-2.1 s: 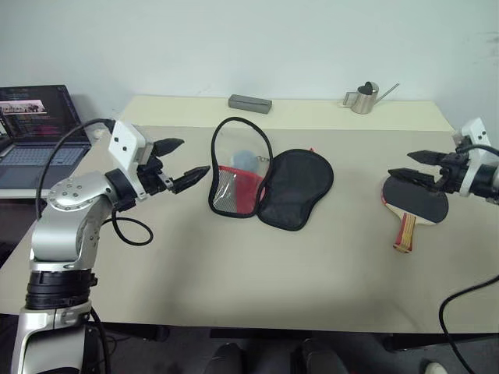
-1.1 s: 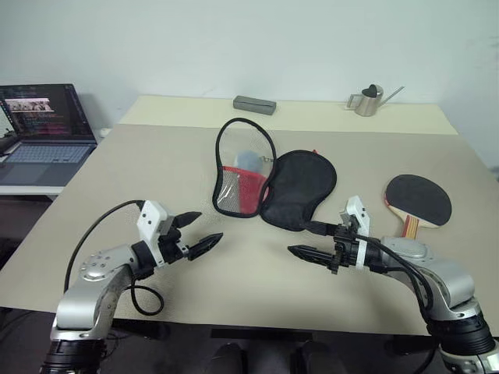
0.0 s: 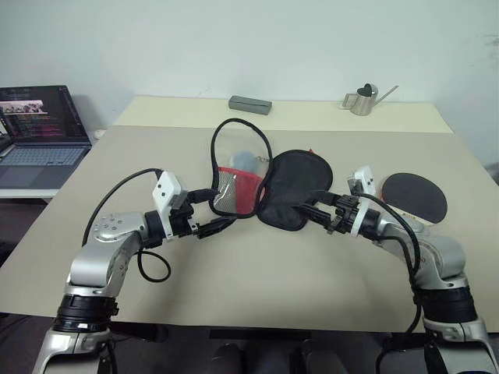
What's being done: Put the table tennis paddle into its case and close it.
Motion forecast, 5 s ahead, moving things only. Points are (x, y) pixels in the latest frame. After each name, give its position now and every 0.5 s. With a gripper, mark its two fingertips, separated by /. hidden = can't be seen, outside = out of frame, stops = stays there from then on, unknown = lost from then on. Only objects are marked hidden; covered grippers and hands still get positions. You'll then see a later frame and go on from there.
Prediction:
black and red paddle case: (269, 179) (267, 179) (265, 179) (264, 179) (264, 179) (266, 179) (277, 181) (281, 182) stops
left gripper: (220, 192)/(236, 218) (221, 183)/(232, 213) (223, 176)/(231, 206) (224, 175)/(232, 206) (225, 176)/(232, 206) (227, 178)/(234, 209) (229, 182)/(237, 212) (231, 182)/(239, 213) (233, 182)/(241, 213) (237, 182)/(245, 212) (253, 176)/(258, 207)
right gripper: (309, 194)/(292, 206) (312, 194)/(293, 196) (313, 196)/(295, 193) (311, 199)/(297, 192) (309, 201)/(301, 195) (314, 201)/(312, 197) (327, 200)/(324, 196) (331, 202)/(329, 198) (337, 201)/(333, 196) (361, 188)/(347, 183) (390, 180)/(370, 196)

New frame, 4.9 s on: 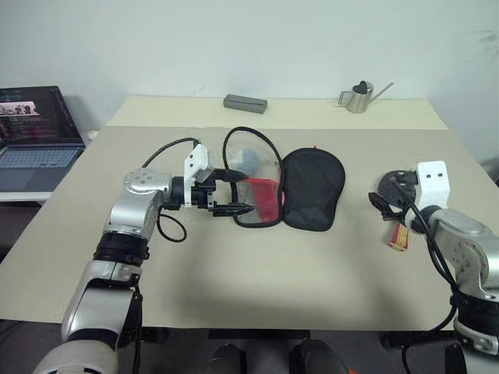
table tennis paddle: (408, 203) (408, 203) (408, 203) (406, 201) (396, 198) (356, 148) (317, 167) (310, 172) (309, 177) stops
left gripper: (249, 177)/(255, 207) (278, 174)/(280, 206) (299, 181)/(293, 216) (293, 180)/(288, 215) (268, 175)/(266, 209) (238, 166)/(242, 198) (235, 169)/(240, 200) stops
right gripper: (389, 178)/(369, 194) (393, 193)/(377, 210) (398, 202)/(380, 223) (399, 201)/(385, 220) (402, 204)/(390, 221) (366, 161)/(352, 179) (327, 173)/(315, 191) (319, 179)/(306, 196) (315, 183)/(302, 200) (313, 185)/(300, 203) (312, 185)/(300, 203)

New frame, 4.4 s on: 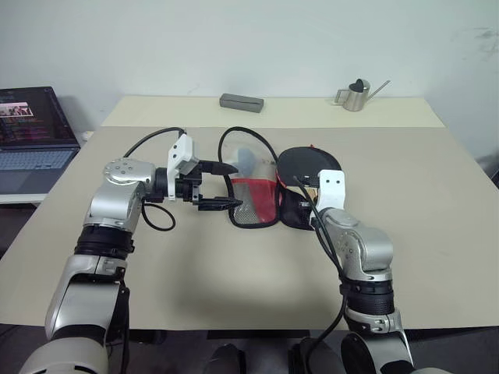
black and red paddle case: (283, 183) (283, 183) (283, 183) (283, 183) (283, 183) (283, 183) (281, 183) (291, 184) (303, 186) (311, 187) (311, 187)
left gripper: (239, 171)/(243, 203) (238, 171)/(243, 203) (238, 171)/(243, 203) (232, 170)/(238, 201) (205, 167)/(217, 193) (178, 164)/(195, 185) (211, 166)/(227, 187) (245, 167)/(259, 189) (279, 168)/(292, 192) (298, 170)/(309, 195) (274, 168)/(282, 195)
right gripper: (313, 185)/(300, 203) (312, 185)/(300, 203) (311, 185)/(300, 204) (308, 180)/(297, 199) (319, 174)/(302, 189) (331, 168)/(307, 178) (338, 181)/(317, 197) (352, 193)/(330, 210) (366, 203)/(341, 219) (375, 209)/(348, 222) (357, 200)/(332, 207)

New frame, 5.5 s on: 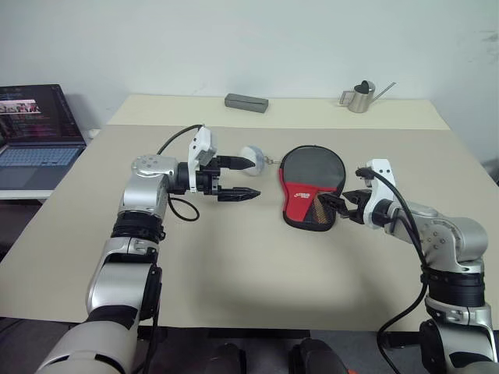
black and red paddle case: (311, 187) (310, 187) (309, 187) (310, 188) (314, 194) (318, 217) (318, 238) (318, 253) (317, 266) stops
table tennis paddle: (312, 182) (312, 182) (312, 182) (313, 183) (316, 188) (320, 210) (320, 230) (320, 244) (320, 255) stops
blue plush whale keychain: (252, 161) (251, 161) (250, 161) (251, 160) (253, 159) (264, 157) (279, 168) (279, 178) (280, 186) stops
left gripper: (256, 164)/(261, 192) (252, 167)/(256, 196) (247, 170)/(251, 200) (244, 179)/(247, 211) (242, 199)/(242, 233) (243, 212)/(239, 248) (246, 238)/(235, 276) (251, 245)/(237, 284) (254, 249)/(239, 289) (258, 250)/(242, 290) (260, 239)/(247, 279)
right gripper: (342, 193)/(317, 196) (334, 197)/(318, 197) (326, 200)/(318, 198) (323, 204)/(320, 200) (326, 209)/(324, 205) (330, 234)/(327, 229) (332, 257)/(330, 252) (332, 273)/(330, 268) (334, 287)/(332, 281) (331, 284)/(328, 279) (364, 218)/(337, 231)

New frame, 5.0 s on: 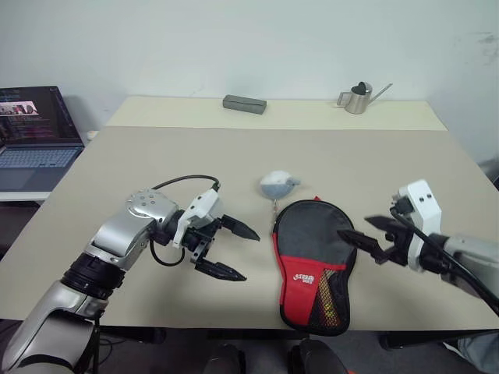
blue plush whale keychain: (278, 185) (278, 185) (278, 185) (278, 185) (278, 185) (278, 185) (279, 185) (281, 185) (282, 184) (286, 183) (290, 185)
left gripper: (260, 239)/(247, 279) (244, 212)/(242, 246) (231, 189)/(238, 217) (242, 178)/(249, 206) (242, 166)/(252, 193) (247, 161)/(256, 188) (259, 163)/(265, 190) (270, 168)/(275, 191) (274, 174)/(276, 186) (278, 177)/(278, 184) (281, 178)/(282, 185)
right gripper: (364, 218)/(337, 231) (336, 209)/(313, 230) (313, 203)/(293, 231) (304, 212)/(287, 237) (299, 217)/(285, 242) (296, 216)/(281, 240) (296, 215)/(280, 239) (300, 215)/(283, 240) (308, 215)/(291, 239) (311, 216)/(295, 238) (311, 217)/(296, 240)

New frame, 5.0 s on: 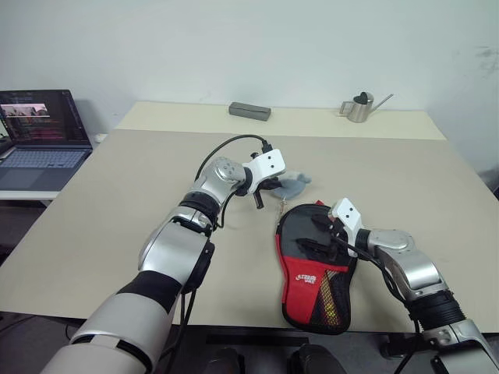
blue plush whale keychain: (290, 185) (288, 185) (298, 186) (316, 176) (329, 172) (347, 177) (344, 181) (341, 185) (346, 187) (349, 186) (350, 185)
left gripper: (281, 178)/(282, 185) (280, 178)/(281, 185) (290, 179)/(291, 186) (308, 170)/(309, 177) (321, 168)/(322, 175) (340, 168)/(342, 177) (342, 157)/(345, 173) (344, 145)/(349, 168) (291, 166)/(296, 188) (280, 196)/(282, 219) (293, 210)/(292, 246)
right gripper: (311, 217)/(296, 240) (313, 221)/(298, 244) (313, 226)/(299, 251) (313, 229)/(298, 254) (313, 230)/(298, 256) (313, 231)/(298, 257) (312, 230)/(297, 257) (311, 230)/(296, 256) (320, 237)/(306, 263) (344, 221)/(329, 247) (381, 207)/(364, 234)

